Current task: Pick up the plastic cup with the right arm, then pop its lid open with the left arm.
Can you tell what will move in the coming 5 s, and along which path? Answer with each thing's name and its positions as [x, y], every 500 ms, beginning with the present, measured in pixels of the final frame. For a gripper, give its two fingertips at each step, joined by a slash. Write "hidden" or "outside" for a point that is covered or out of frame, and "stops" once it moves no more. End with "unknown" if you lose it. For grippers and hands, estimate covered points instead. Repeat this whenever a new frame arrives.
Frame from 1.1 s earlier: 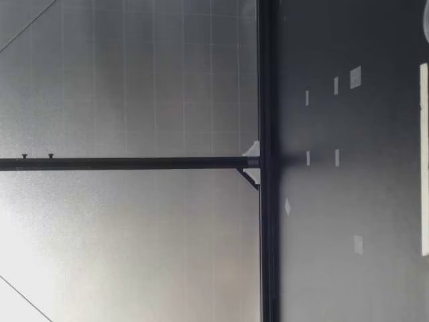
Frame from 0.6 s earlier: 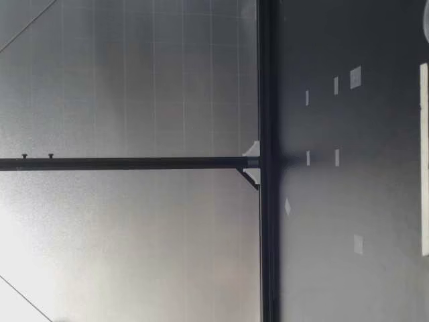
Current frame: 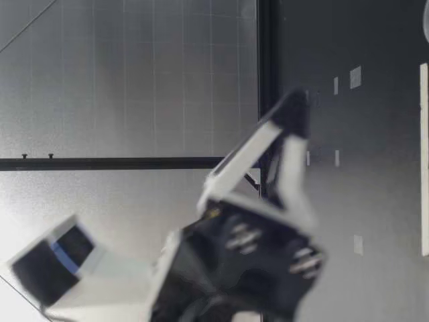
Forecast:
clear plastic cup: [428, 21] [428, 21] [428, 21] [428, 21] [428, 21] [426, 17] [426, 16] hidden hidden [304, 45] [234, 68]
clear plastic lid: [426, 20] [426, 20] [426, 20] [426, 20] [426, 20] [425, 17] [424, 15] hidden hidden [288, 46] [216, 72]
left gripper: [301, 91]/[295, 94] [343, 74]/[337, 77] [383, 70]/[376, 72] [393, 45]/[387, 48] [420, 39]/[413, 42] [428, 36]/[428, 40] [428, 39]/[428, 42] [428, 44]/[428, 47] [390, 76]/[387, 79] [284, 114]/[300, 114] [164, 117]/[239, 109]
right gripper: outside outside outside outside outside outside outside outside outside [337, 31]/[315, 44] [263, 73]/[243, 78]

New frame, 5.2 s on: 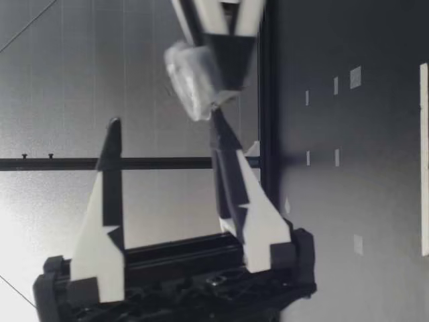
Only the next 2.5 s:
clear plastic cup: [206, 77] [285, 54] [147, 36] [159, 41] [165, 44] [166, 44]
clear plastic lid: [188, 82] [237, 11] [379, 197] stops
left gripper: [116, 119]/[215, 107] [93, 127]/[186, 111] [191, 158]/[206, 154] [192, 160]/[201, 160] [192, 160]/[198, 163] [192, 160]/[198, 163]
right gripper: [233, 89]/[214, 91] [318, 68]/[302, 78] [166, 60]/[172, 74] [178, 64]/[184, 79] [184, 66]/[189, 81] [185, 66]/[190, 81]

